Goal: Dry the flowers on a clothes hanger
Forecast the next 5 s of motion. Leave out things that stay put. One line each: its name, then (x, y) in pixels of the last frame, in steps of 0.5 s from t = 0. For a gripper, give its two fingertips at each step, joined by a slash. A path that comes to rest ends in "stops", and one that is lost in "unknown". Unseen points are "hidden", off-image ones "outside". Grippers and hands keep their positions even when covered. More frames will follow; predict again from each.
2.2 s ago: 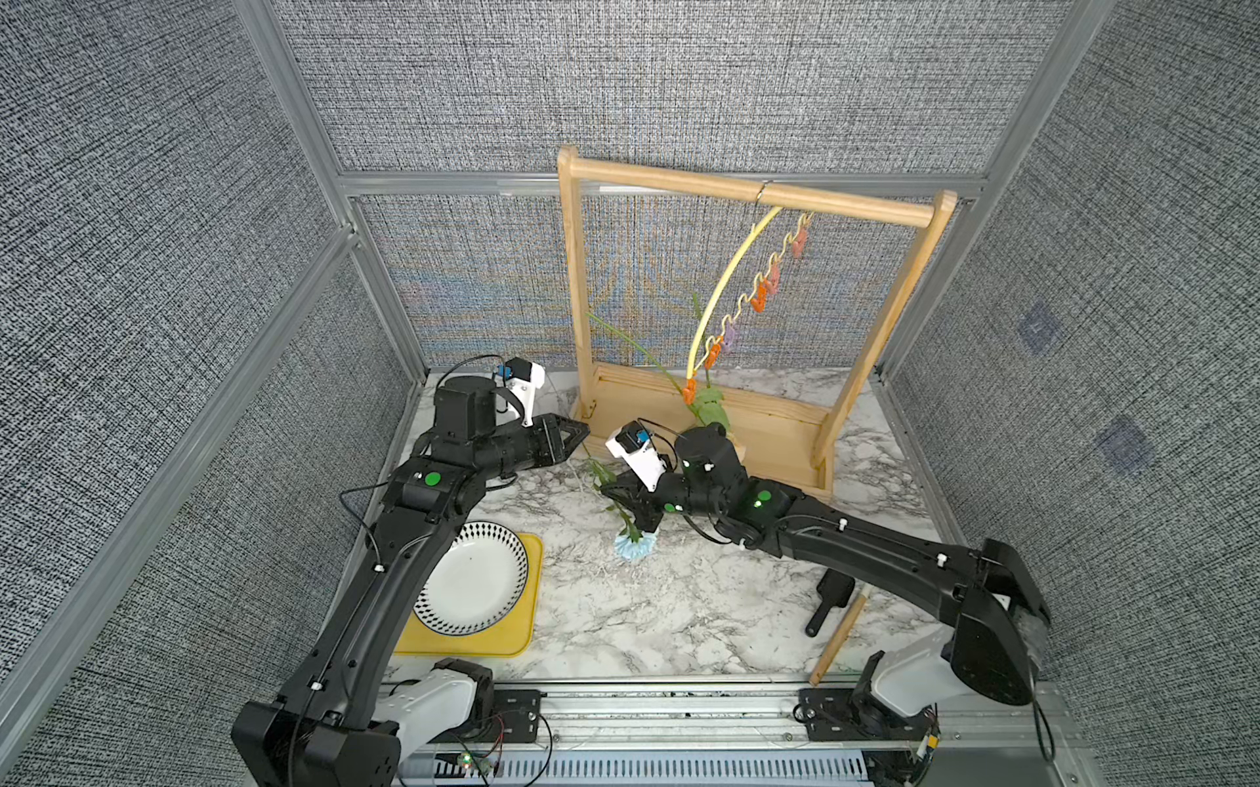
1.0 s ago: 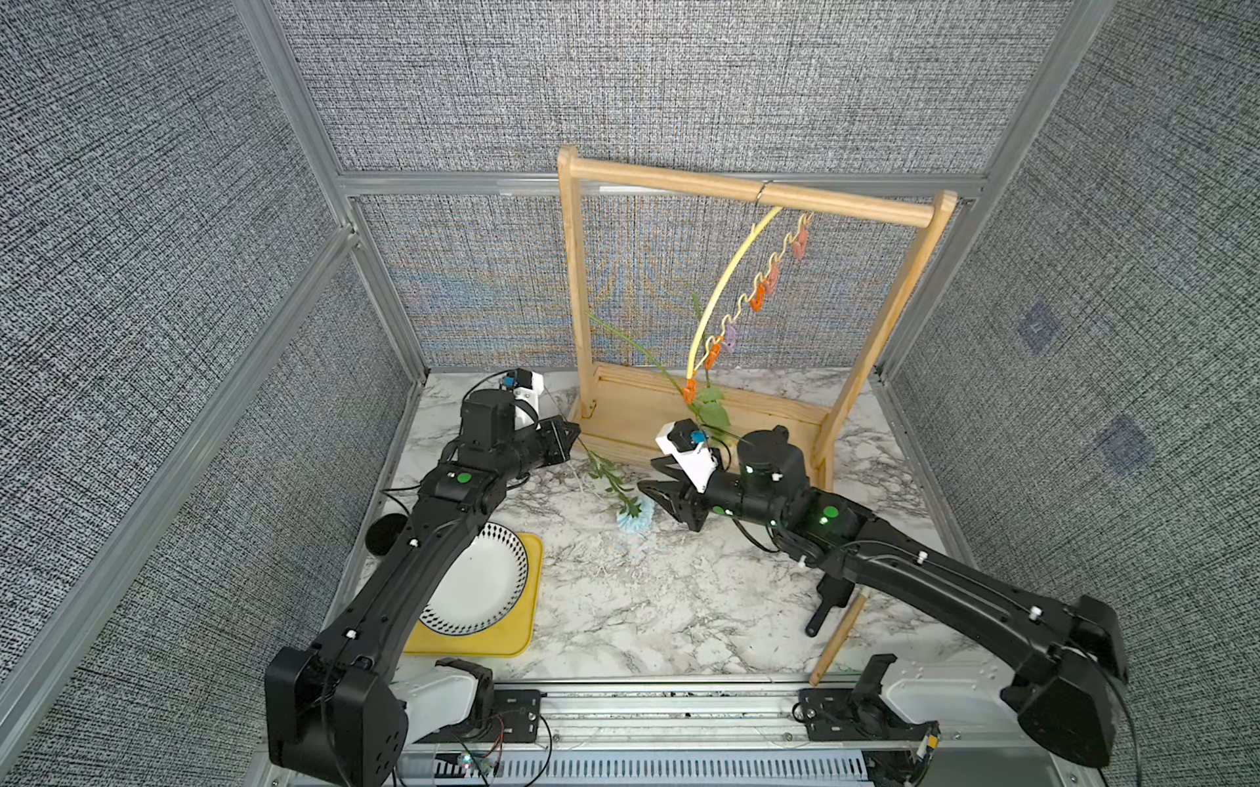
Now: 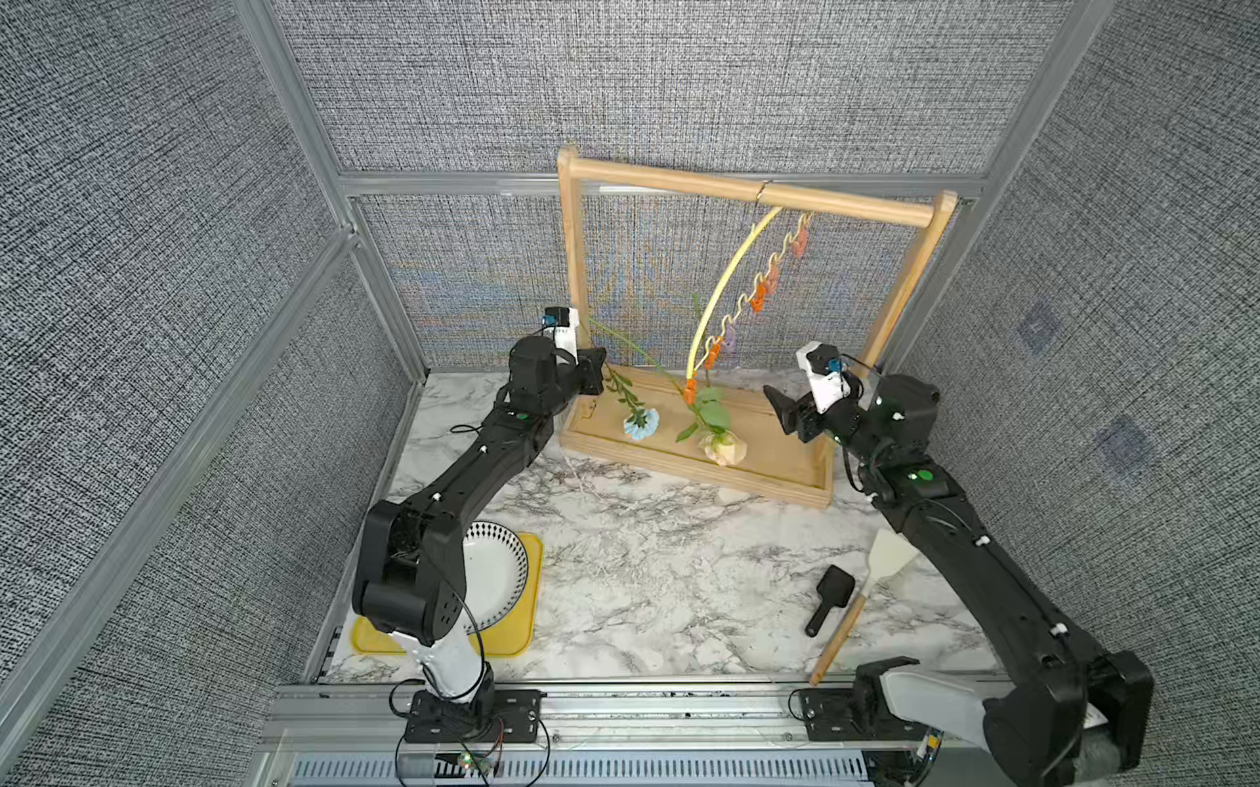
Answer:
blue artificial flower: (630, 403) (651, 386) (676, 374) (701, 372) (718, 372) (726, 372) (732, 373) (735, 374) (740, 375) (750, 378) (755, 383)
robot's left gripper: (603, 351)/(605, 351) (624, 341)/(625, 341) (645, 328)/(647, 328) (660, 326)/(662, 326) (678, 326)/(680, 325) (685, 324)/(686, 323) (688, 322)/(689, 322) (690, 323)/(691, 323) (694, 318)/(695, 318) (703, 321)/(704, 321) (709, 326)/(710, 325)
robot's right gripper: (765, 387)/(800, 363) (752, 363)/(779, 334) (740, 356)/(761, 328) (728, 354)/(745, 327) (716, 353)/(732, 330) (715, 342)/(732, 322) (713, 341)/(730, 322) (718, 333)/(731, 320) stops

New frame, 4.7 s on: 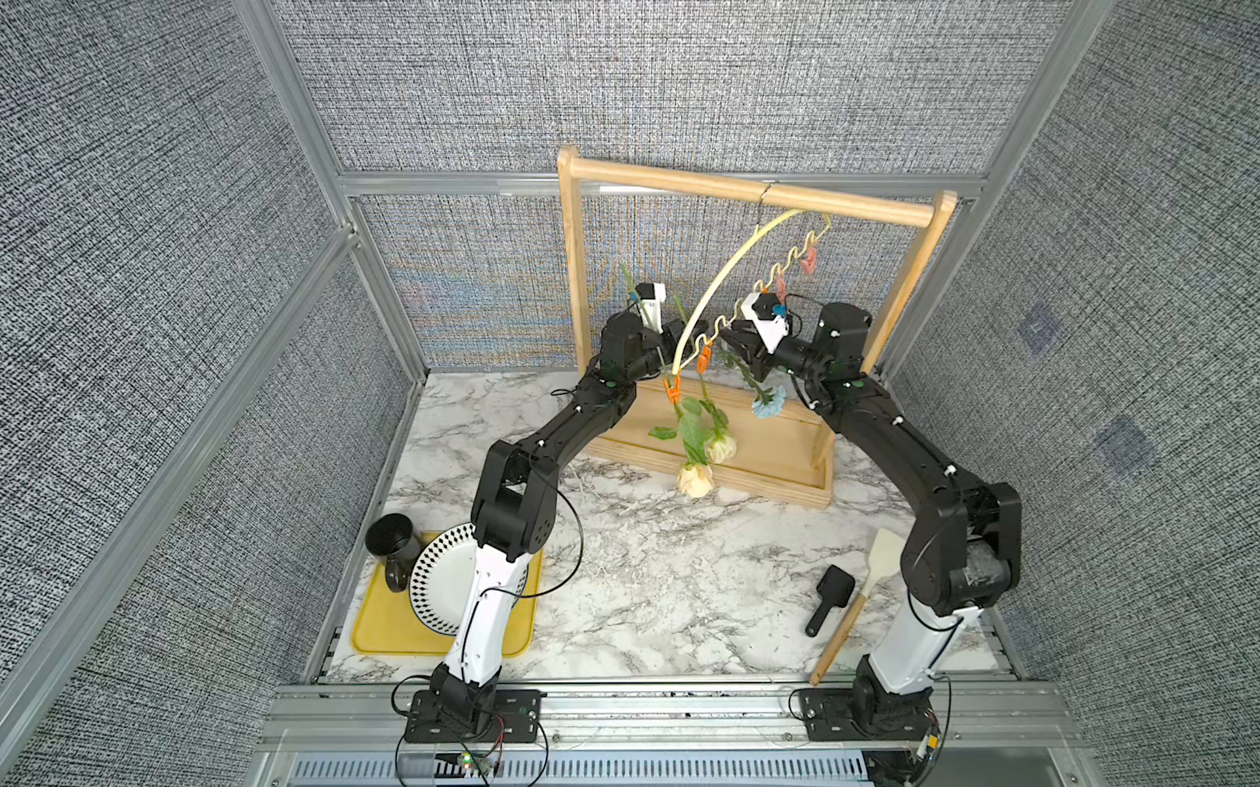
blue artificial flower: (754, 380) (756, 385) (760, 386) (762, 388) (762, 388) (762, 388) (764, 388) (762, 388) (732, 399) stops
robot's left gripper: (706, 323)/(707, 323) (710, 326)/(711, 325) (712, 324)/(713, 323) (713, 324)/(714, 323) (713, 324)/(714, 323) (714, 322)/(715, 322) (714, 322)/(715, 322) (713, 322)/(714, 321) (707, 321)/(714, 317) (693, 324)/(705, 317) (651, 337)/(669, 327)
robot's right gripper: (721, 332)/(727, 324) (722, 330)/(727, 324) (721, 332)/(725, 325) (722, 332)/(727, 326) (722, 333)/(727, 327) (721, 336)/(728, 325) (719, 338)/(729, 325) (720, 344)/(733, 328) (724, 350)/(737, 333) (731, 363)/(747, 345) (750, 396)/(768, 376)

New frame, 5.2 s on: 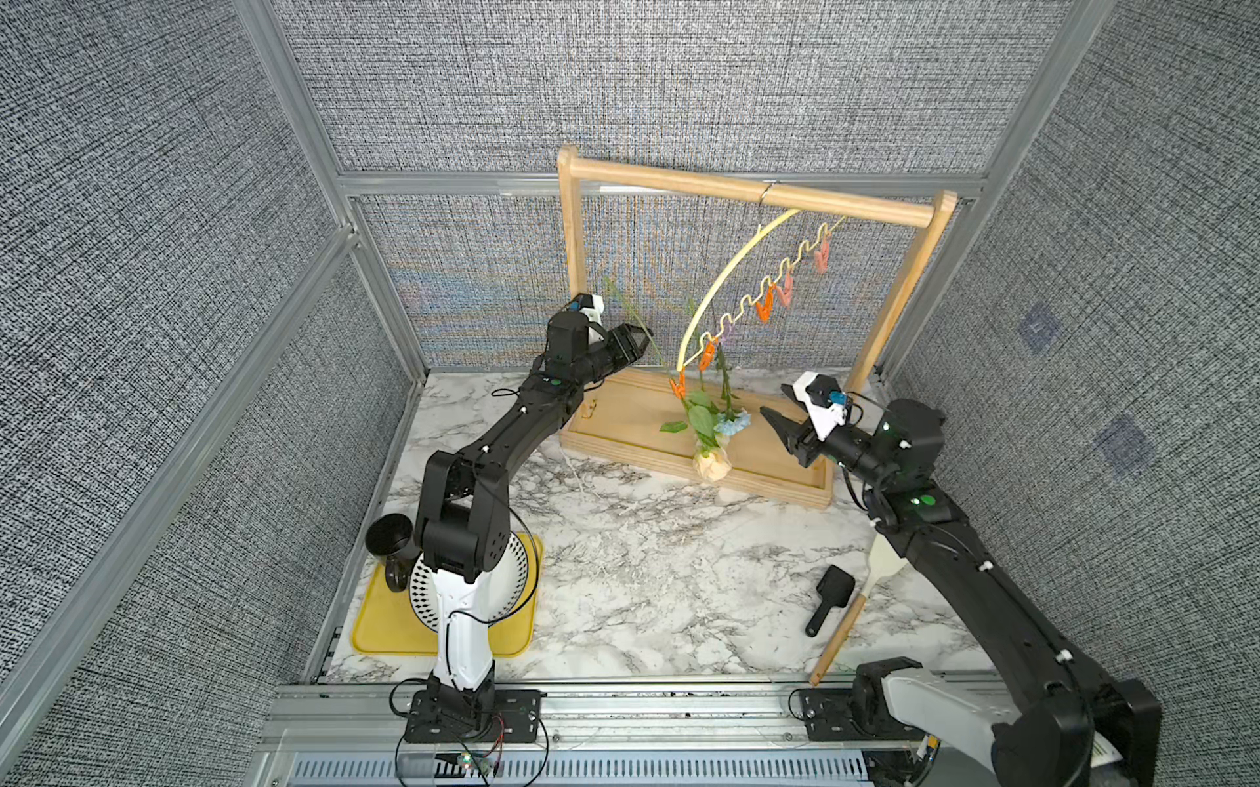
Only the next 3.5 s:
peach artificial rose: (695, 425) (708, 426) stops
pale yellow artificial rose: (711, 409) (722, 412) (727, 412) stops
robot's left gripper: (634, 343)/(652, 332) (596, 378)/(619, 365) (497, 437)/(547, 424) (450, 487)/(505, 484) (461, 491)/(512, 488) (460, 475)/(509, 470) stops
robot's right gripper: (761, 408)/(780, 388) (792, 454)/(823, 434) (809, 486)/(865, 479) (796, 513)/(848, 508) (793, 485)/(842, 479) (798, 479)/(846, 475) stops

